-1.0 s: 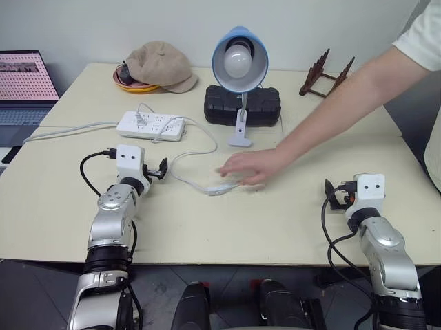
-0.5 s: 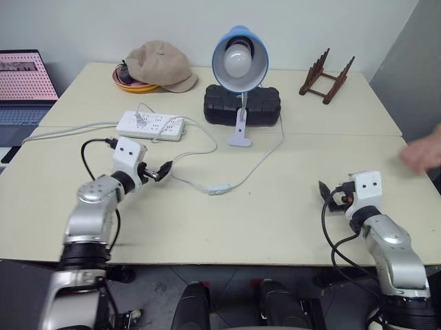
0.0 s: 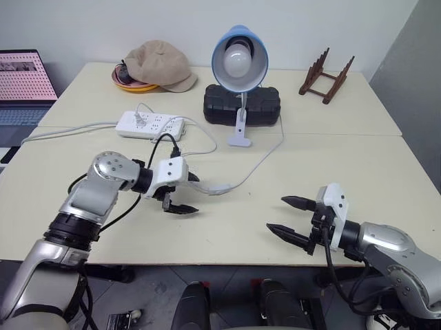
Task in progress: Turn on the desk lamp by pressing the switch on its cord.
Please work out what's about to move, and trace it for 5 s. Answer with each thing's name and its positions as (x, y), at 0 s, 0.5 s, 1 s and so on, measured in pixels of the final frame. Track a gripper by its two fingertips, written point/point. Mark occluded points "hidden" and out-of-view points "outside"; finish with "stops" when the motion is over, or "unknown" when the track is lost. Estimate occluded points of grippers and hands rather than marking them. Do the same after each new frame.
white inline cord switch: (219, 189) (219, 189) (220, 187) (227, 176) (246, 177) (249, 173) stops
left gripper: (199, 210)/(200, 181) (208, 204)/(208, 183) (218, 196)/(216, 184) (227, 185)/(225, 178) (248, 187)/(245, 182) (253, 182)/(250, 179) (250, 184)/(248, 181) (247, 185)/(245, 181) (249, 192)/(246, 188) (249, 188)/(246, 184) (249, 188)/(247, 184)
right gripper: (266, 224)/(280, 199) (263, 227)/(279, 202) (262, 223)/(278, 202) (257, 206)/(271, 193) (256, 170)/(262, 172) (255, 159)/(260, 165) (258, 159)/(262, 164) (259, 157)/(263, 163) stops

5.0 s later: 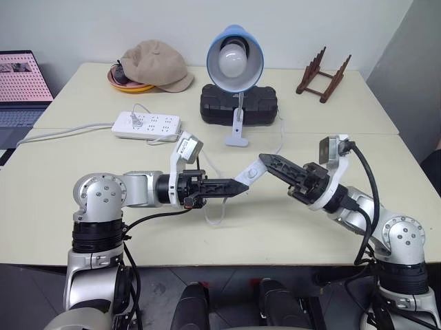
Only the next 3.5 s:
white inline cord switch: (252, 173) (251, 170) (253, 170) (256, 169) (257, 172) (254, 178) (251, 184) (247, 186)
left gripper: (249, 188)/(247, 184) (252, 182)/(249, 179) (252, 184)/(249, 180) (254, 186)/(251, 182) (256, 190)/(252, 186) (249, 194)/(247, 184) (242, 198)/(242, 183) (232, 199)/(234, 181)
right gripper: (258, 155)/(263, 161) (255, 159)/(256, 174) (246, 163)/(252, 179) (245, 170)/(249, 175) (245, 175)/(249, 179) (257, 183)/(271, 180) (270, 191)/(292, 180) (277, 195)/(302, 179)

